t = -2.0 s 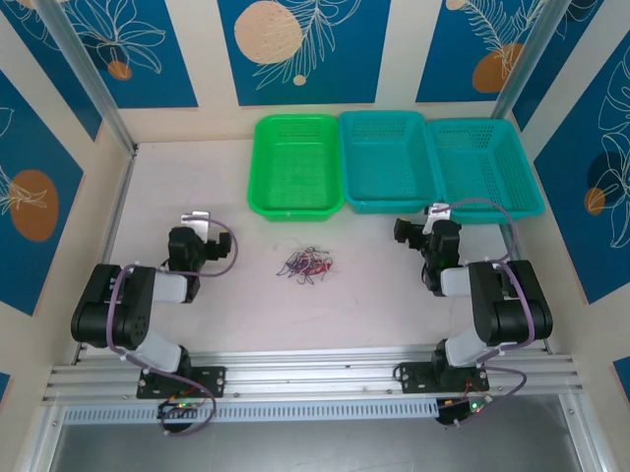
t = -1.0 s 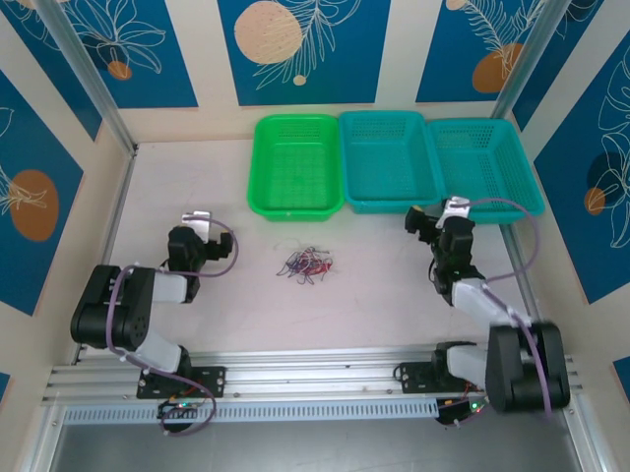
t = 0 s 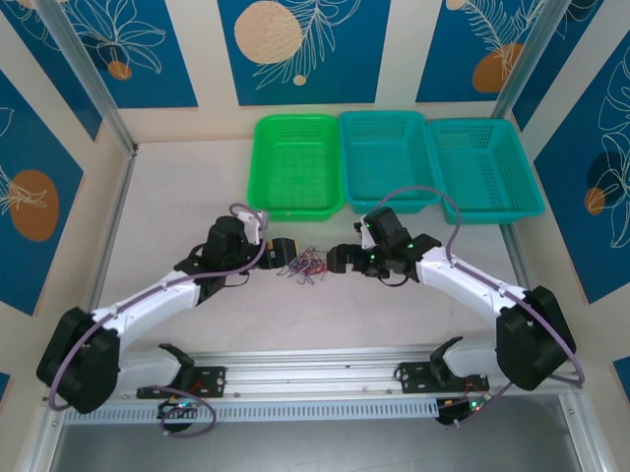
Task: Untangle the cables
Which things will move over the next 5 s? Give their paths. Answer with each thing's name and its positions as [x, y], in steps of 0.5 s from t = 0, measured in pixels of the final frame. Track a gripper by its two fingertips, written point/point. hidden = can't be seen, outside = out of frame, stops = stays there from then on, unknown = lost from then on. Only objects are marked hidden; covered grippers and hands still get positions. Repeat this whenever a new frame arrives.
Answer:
white cable: [300, 257] [300, 257] [300, 257] [300, 257] [301, 257] [303, 258] [304, 258] [305, 258] [309, 256] [339, 248] [349, 249]
white cable: [309, 264] [309, 264] [309, 264] [309, 264] [309, 264] [309, 264] [310, 263] [312, 263] [318, 261] [347, 254] [357, 255]
white cable: [315, 265] [315, 265] [315, 265] [315, 265] [315, 265] [315, 265] [315, 265] [316, 265] [323, 264] [353, 257] [362, 258]
red cables: [314, 265] [314, 265] [314, 265] [314, 265] [314, 265] [314, 265] [315, 265] [316, 265] [323, 264] [352, 257] [363, 259]
black and dark blue cables: [303, 265] [303, 265] [303, 265] [303, 265] [304, 264] [305, 263] [306, 262] [308, 262] [315, 260] [345, 251] [355, 253]
robot's left gripper: [280, 248]/[297, 247] [296, 251]/[305, 249] [300, 244]/[301, 244] [289, 260]/[300, 251] [296, 262]/[306, 251] [292, 254]/[303, 243] [296, 249]/[307, 240] [302, 243]/[302, 243] [297, 232]/[297, 232] [231, 239]/[231, 239] [221, 269]/[226, 265]
robot's right gripper: [330, 264]/[360, 267] [313, 269]/[344, 267] [307, 264]/[334, 264] [320, 262]/[349, 266] [328, 261]/[356, 267] [330, 262]/[359, 268] [332, 260]/[361, 266] [329, 264]/[358, 270] [313, 252]/[332, 258] [354, 251]/[356, 252] [374, 258]/[376, 259]

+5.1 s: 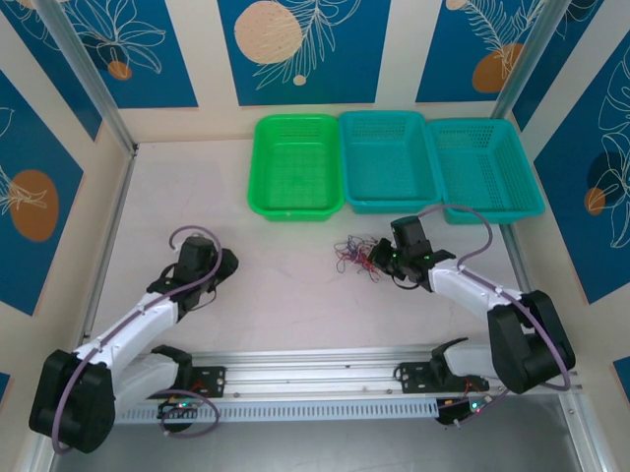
white cable: [350, 250] [346, 236] [341, 228] [345, 226] [347, 232] [328, 236] [309, 240] [281, 247] [232, 257] [243, 238] [281, 175]
white cable: [358, 256] [353, 241] [349, 234] [354, 231] [364, 239] [359, 249] [354, 259] [357, 268] [387, 271] [380, 272] [382, 273]
white cable: [363, 259] [359, 241] [355, 233] [360, 231] [370, 240] [365, 251] [360, 262] [363, 271] [391, 273] [382, 274] [385, 275]
red cables: [364, 260] [359, 244] [356, 237] [361, 235] [371, 242] [367, 252] [363, 262] [367, 271] [393, 274] [384, 272] [386, 274]
black and dark blue cables: [355, 254] [350, 237] [344, 230] [350, 227] [361, 234] [357, 245] [353, 256] [357, 265] [386, 267] [380, 269] [382, 270]
robot's left gripper: [218, 268]/[231, 258] [289, 245]/[305, 261] [329, 250]/[345, 275] [343, 237]/[347, 241] [326, 236]/[326, 236] [302, 240]/[302, 240] [295, 247]/[295, 247] [244, 234]/[244, 234] [208, 245]/[208, 245] [222, 226]/[222, 226] [261, 140]/[261, 140]
robot's right gripper: [373, 256]/[374, 256] [367, 237]/[368, 238] [363, 233]/[364, 234] [365, 230]/[365, 230] [385, 241]/[386, 243] [388, 271]/[401, 284] [332, 258]/[357, 254] [349, 259]/[366, 259] [379, 261]/[394, 267] [355, 233]/[383, 240] [312, 237]/[337, 228]

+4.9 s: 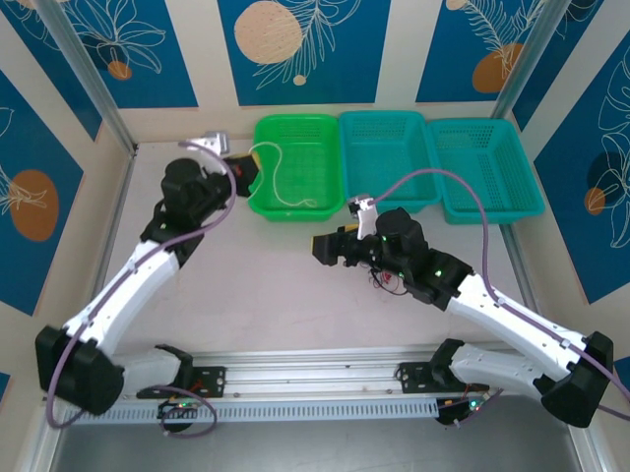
white cable: [279, 178] [291, 163] [299, 157] [302, 166] [305, 175] [307, 180] stops
white cable: [382, 273] [382, 273] [379, 272] [371, 269] [364, 265] [352, 262] [345, 264] [347, 268] [348, 272] [348, 275] [348, 277]
white cable: [385, 275] [385, 275] [382, 274] [375, 271] [368, 267] [357, 264] [351, 263] [354, 267] [357, 274] [360, 281] [361, 286]
red cables: [386, 274] [386, 274] [383, 274] [376, 272] [369, 270] [359, 266] [351, 265] [353, 268] [352, 272] [350, 276] [349, 278]
black and dark blue cables: [382, 270] [382, 270] [379, 269] [371, 264] [363, 260] [351, 257] [344, 258] [349, 262] [353, 267] [356, 272] [358, 275]
robot's left gripper: [255, 155]/[255, 155] [289, 115]/[289, 115] [278, 132]/[298, 133] [285, 169]/[306, 177] [298, 236]/[316, 250] [292, 249]/[310, 263] [324, 277]/[330, 301] [346, 270]/[354, 291] [346, 267]/[346, 267] [338, 269]/[338, 269] [332, 269]/[332, 269]
robot's right gripper: [313, 238]/[339, 229] [317, 233]/[343, 225] [340, 228]/[369, 226] [384, 234]/[411, 248] [377, 269]/[392, 276] [361, 256]/[362, 256] [355, 253]/[355, 253] [357, 256]/[357, 257] [366, 259]/[367, 260] [391, 265]/[400, 272] [344, 251]/[363, 257]

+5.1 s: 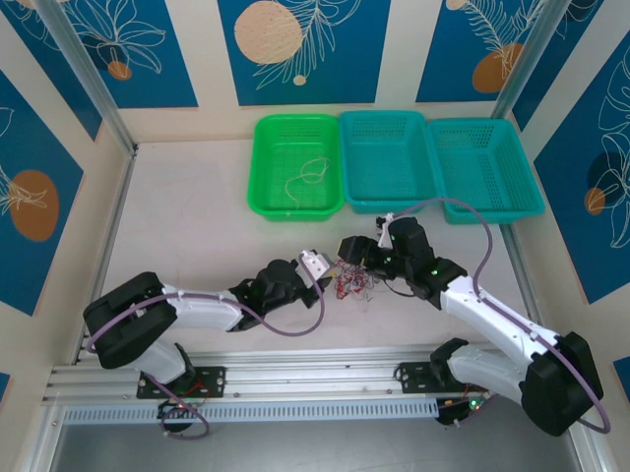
white cable: [348, 277] [342, 276] [333, 273] [329, 273] [327, 274] [266, 265] [264, 271] [261, 233] [290, 176] [302, 182] [302, 187]
white cable: [360, 286] [359, 286] [359, 286] [356, 287] [356, 290] [390, 280] [376, 274] [373, 279] stops
red cables: [349, 278] [347, 278] [344, 276] [340, 277] [343, 282] [393, 268] [378, 261] [366, 269] stops
black and dark blue cables: [358, 275] [355, 275] [353, 274] [350, 274] [350, 276] [401, 272] [385, 265] [371, 265] stops
robot's left gripper: [331, 269]/[331, 269] [328, 271]/[328, 271] [310, 263]/[310, 263] [308, 265]/[308, 265] [300, 261]/[300, 261] [215, 242]/[215, 242] [238, 257]/[238, 257] [242, 215]/[242, 215] [271, 145]/[271, 145] [279, 155]/[296, 160] [263, 146]/[286, 154]
robot's right gripper: [340, 248]/[357, 257] [346, 261]/[346, 261] [402, 271]/[403, 272] [340, 248]/[364, 256] [346, 270]/[351, 272] [406, 265]/[408, 267] [390, 254]/[392, 255] [373, 238]/[388, 247] [353, 227]/[379, 236] [359, 231]/[389, 241] [375, 231]/[403, 248]

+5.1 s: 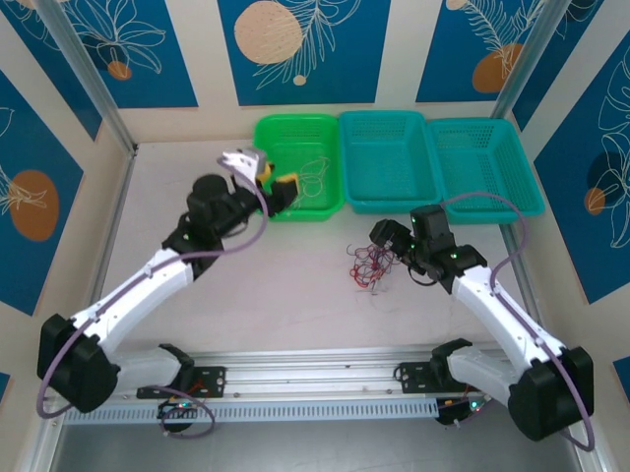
white cable: [373, 279] [371, 279] [369, 266] [367, 252] [364, 244] [358, 243] [320, 246] [313, 251] [274, 258] [265, 237] [280, 186]
red cables: [366, 269] [364, 268] [367, 252] [370, 235] [377, 229] [388, 237] [411, 263] [434, 265] [408, 248] [377, 255] [367, 271]
black and dark blue cables: [371, 265] [370, 263] [375, 249] [381, 235] [388, 229] [399, 235] [416, 264] [442, 265] [418, 250] [384, 253] [372, 266]
robot's left gripper: [275, 166]/[296, 175] [332, 271]/[347, 286] [331, 269]/[345, 281] [335, 260]/[345, 272] [359, 249]/[364, 257] [333, 250]/[333, 250] [264, 238]/[264, 238] [213, 242]/[213, 242] [245, 254]/[245, 254] [252, 229]/[252, 229] [257, 150]/[257, 150]
robot's right gripper: [377, 233]/[406, 252] [373, 262]/[382, 268] [374, 259]/[375, 260] [387, 237]/[387, 238] [387, 235]/[387, 236] [405, 244]/[405, 248] [427, 271]/[427, 272] [453, 273]/[453, 274] [424, 235]/[424, 236] [393, 259]/[393, 260] [375, 264]/[385, 278]

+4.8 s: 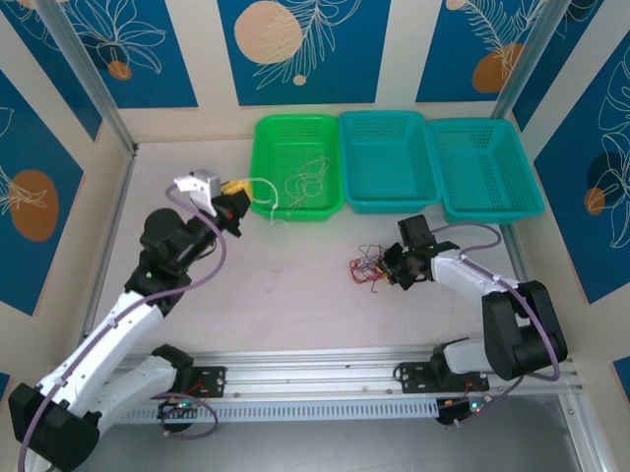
white cable: [266, 208] [294, 158] [295, 141] [298, 150] [301, 174] [302, 180] stops
robot's left gripper: [249, 184]/[249, 184] [275, 109]/[275, 109] [278, 56]/[278, 56] [285, 93]/[285, 93] [273, 132]/[291, 138] [290, 152]/[308, 164] [322, 238]/[337, 248] [333, 253]/[349, 253] [337, 260]/[354, 258] [335, 273]/[352, 271] [343, 280]/[351, 280]
robot's right gripper: [381, 268]/[384, 272] [369, 253]/[387, 275] [368, 248]/[389, 274] [352, 231]/[375, 244] [341, 223]/[367, 228] [358, 224]/[387, 235] [371, 245]/[398, 264] [375, 256]/[386, 264] [373, 258]/[378, 262] stops

